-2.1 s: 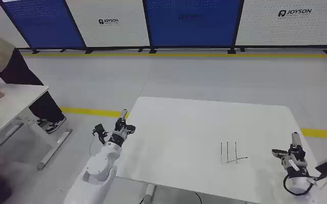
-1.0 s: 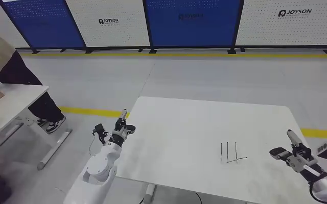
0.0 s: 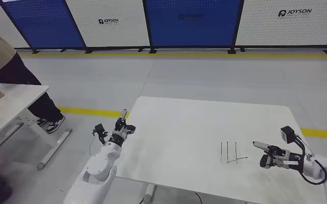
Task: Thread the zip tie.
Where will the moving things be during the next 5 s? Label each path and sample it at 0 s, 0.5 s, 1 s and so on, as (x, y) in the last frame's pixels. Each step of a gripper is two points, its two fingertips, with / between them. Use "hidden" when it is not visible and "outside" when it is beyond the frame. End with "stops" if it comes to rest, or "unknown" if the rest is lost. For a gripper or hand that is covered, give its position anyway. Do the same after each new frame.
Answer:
black zip tie: (237, 160) (237, 160) (237, 160) (237, 160) (237, 160) (237, 160) (237, 160) (237, 160) (237, 160) (237, 159) (240, 153)
robot's right gripper: (254, 143)/(260, 162) (244, 151)/(247, 164) (247, 151)/(249, 162) (254, 154)/(259, 165) (250, 156)/(256, 165) (242, 151)/(252, 162) (240, 149)/(248, 161) (240, 152)/(245, 160) (241, 155)/(244, 160) (242, 158)/(243, 158) (248, 150)/(248, 150)

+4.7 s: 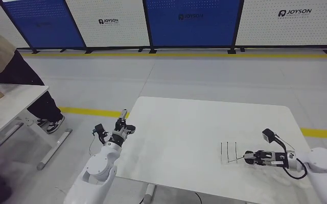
black zip tie: (238, 159) (241, 149) (229, 136) (226, 132) (226, 132) (210, 132) (197, 132) (192, 132) stops
robot's left gripper: (132, 125)/(125, 108) (132, 125)/(125, 108) (132, 125)/(125, 108) (142, 121)/(137, 105) (164, 132)/(165, 116) (174, 141)/(176, 130) (180, 143)/(182, 130) (185, 143)/(188, 130) (191, 142)/(190, 126) (192, 140)/(191, 124) (193, 138)/(191, 124)
robot's right gripper: (243, 157)/(243, 157) (250, 146)/(250, 146) (240, 137)/(240, 137) (233, 132)/(233, 132) (233, 131)/(233, 131) (208, 132)/(208, 132) (200, 132)/(200, 132) (198, 132)/(198, 132) stops

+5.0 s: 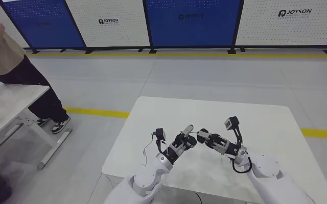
black zip tie: (190, 132) (190, 132) (190, 132) (188, 132) (186, 131) (181, 127) (176, 124) (178, 131) (180, 134) (183, 142) (183, 145)
robot's left gripper: (193, 138)/(191, 124) (194, 130)/(194, 130) (193, 129)/(193, 129) (191, 129)/(191, 129) (189, 131)/(189, 131) (182, 117)/(182, 117) (178, 119)/(178, 119) (181, 132)/(181, 132) (181, 129)/(181, 129) (185, 139)/(185, 138) (187, 143)/(187, 143)
robot's right gripper: (197, 133)/(197, 133) (197, 133)/(197, 133) (197, 132)/(197, 133) (204, 129)/(199, 139) (209, 129)/(204, 143) (209, 129)/(204, 143) (209, 129)/(204, 143) (209, 129)/(204, 143) (209, 129)/(204, 143) (209, 129)/(204, 143) (207, 130)/(205, 141)

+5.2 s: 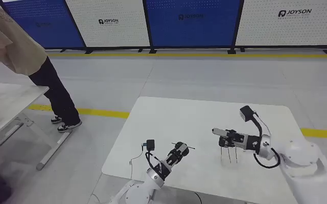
robot's right gripper: (213, 130)/(219, 140) (217, 139)/(239, 142) (215, 144)/(241, 139) (214, 145)/(239, 142) (213, 150)/(237, 146) (212, 148)/(235, 145) (215, 148)/(240, 148) (217, 143)/(245, 141) (217, 149)/(244, 146) (219, 149)/(238, 147) (220, 151)/(239, 151)

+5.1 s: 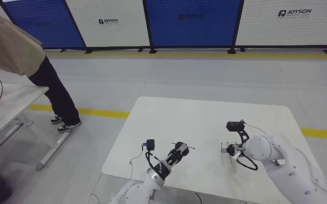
black zip tie: (183, 145) (183, 145) (183, 145) (183, 145) (183, 145) (183, 145) (186, 144) (191, 142) stops
black zip tie: (229, 152) (229, 152) (230, 152) (230, 151) (232, 147) (233, 143) (232, 139) (229, 136) (229, 136) (229, 135) (226, 134)
robot's left gripper: (187, 143)/(187, 143) (187, 143)/(187, 143) (187, 143)/(187, 143) (187, 143)/(187, 143) (187, 143)/(187, 143) (187, 143)/(187, 143) (187, 143)/(187, 143) (196, 139)/(196, 139) stops
robot's right gripper: (221, 151)/(239, 151) (223, 151)/(237, 151) (224, 151)/(236, 152) (224, 152)/(234, 152) (228, 152)/(229, 152) (229, 146)/(229, 146) (234, 142)/(234, 142) (229, 133)/(229, 133) (229, 133)/(229, 133) (229, 133)/(229, 133) (229, 129)/(229, 129)

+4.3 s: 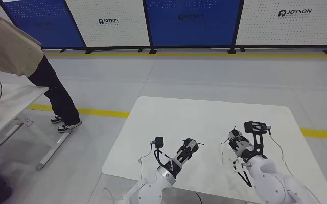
black zip tie: (229, 136) (227, 134) (225, 133) (224, 132) (222, 133) (218, 133) stops
robot's right gripper: (229, 133)/(229, 133) (230, 132)/(230, 132) (224, 131)/(225, 131) (223, 128)/(223, 129) (220, 130)/(220, 130) (218, 130)/(219, 130) (215, 130)/(215, 130) stops

